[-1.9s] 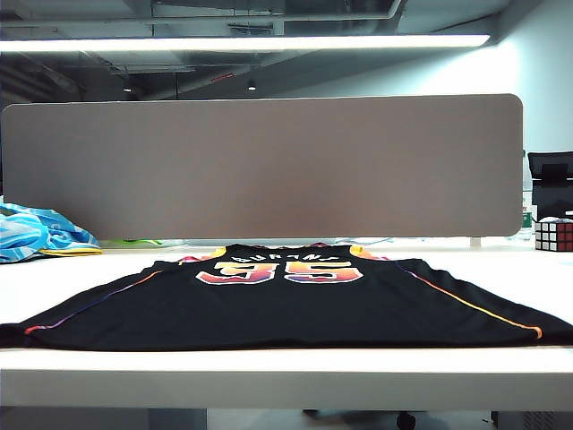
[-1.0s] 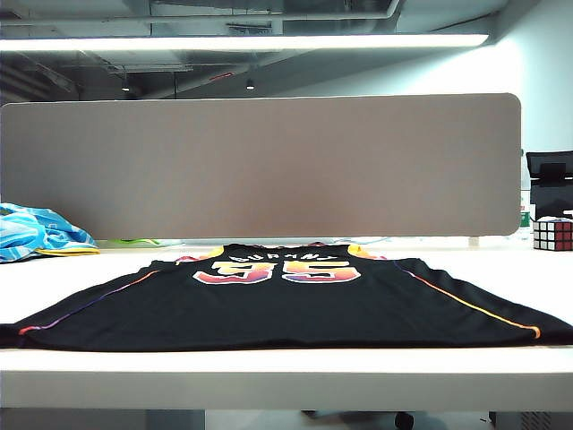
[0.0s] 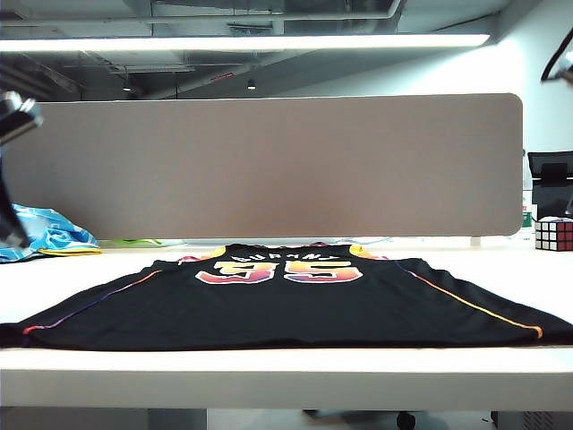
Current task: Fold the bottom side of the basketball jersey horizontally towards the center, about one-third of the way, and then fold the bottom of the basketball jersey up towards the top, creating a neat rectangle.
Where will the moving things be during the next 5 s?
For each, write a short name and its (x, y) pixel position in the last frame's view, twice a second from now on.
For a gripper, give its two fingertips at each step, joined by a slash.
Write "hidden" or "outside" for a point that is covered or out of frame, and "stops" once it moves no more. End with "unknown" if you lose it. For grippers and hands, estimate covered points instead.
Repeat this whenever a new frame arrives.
black basketball jersey: (285, 298) (285, 298) (285, 298) (285, 298) (285, 298) (285, 298) (284, 303) (281, 321) (282, 317) (283, 288) (286, 283)
robot's left gripper: (26, 258)/(31, 255) outside/(47, 283) outside/(42, 286) outside/(31, 299) outside/(62, 309) (10, 358)/(69, 308) (23, 356)/(45, 337) (1, 338)/(7, 333) outside outside (114, 162)/(119, 157)
robot's right gripper: outside (551, 284)/outside (544, 294)/outside (544, 299)/outside (536, 306)/outside (508, 306)/(554, 341) (525, 325)/(542, 338) (551, 301)/(552, 301) outside outside (491, 150)/(491, 150)

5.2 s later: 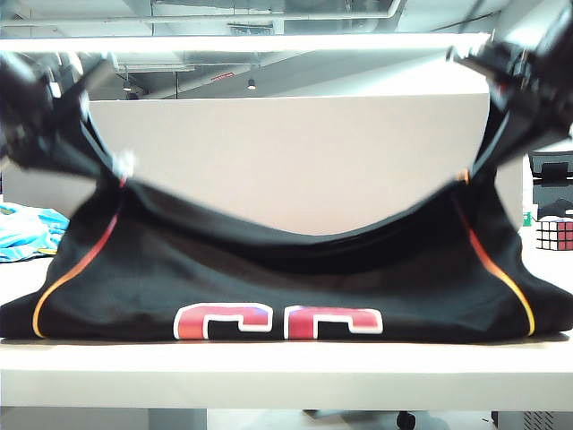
black basketball jersey: (286, 281) (282, 297) (285, 297) (285, 297) (287, 297) (287, 297) (285, 297) (281, 297) (285, 246) (285, 233) (282, 263)
robot's left gripper: (121, 194)/(126, 190) (105, 210)/(138, 192) (50, 268)/(95, 242) outside/(51, 289) outside/(74, 318) (20, 348)/(93, 308) (31, 345)/(94, 308) (58, 339)/(64, 335) (35, 171)/(40, 166) (126, 165)/(130, 162) (124, 194)/(161, 174)
robot's right gripper: (476, 179)/(476, 180) (452, 171)/(498, 187) (500, 198)/(557, 226) (520, 273)/outside (506, 275)/(564, 308) (504, 293)/(562, 327) (491, 293)/(526, 315) (507, 294)/(508, 294) (556, 153)/(557, 154) (455, 131)/(456, 132) (410, 152)/(449, 173)

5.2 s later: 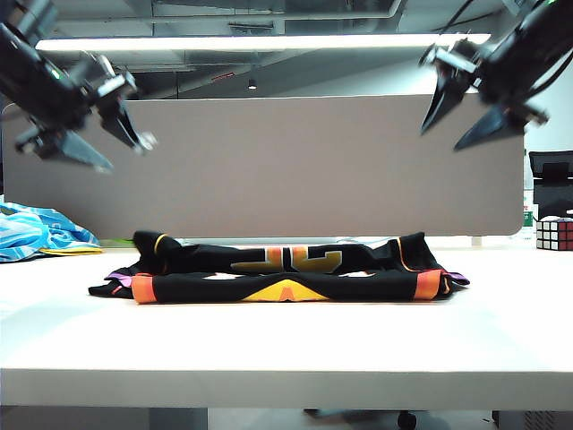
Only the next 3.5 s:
robot's left gripper: (113, 169)/(146, 151) outside outside outside outside outside outside outside
robot's right gripper: (425, 128)/(459, 146) outside/(500, 5) outside outside outside outside outside outside

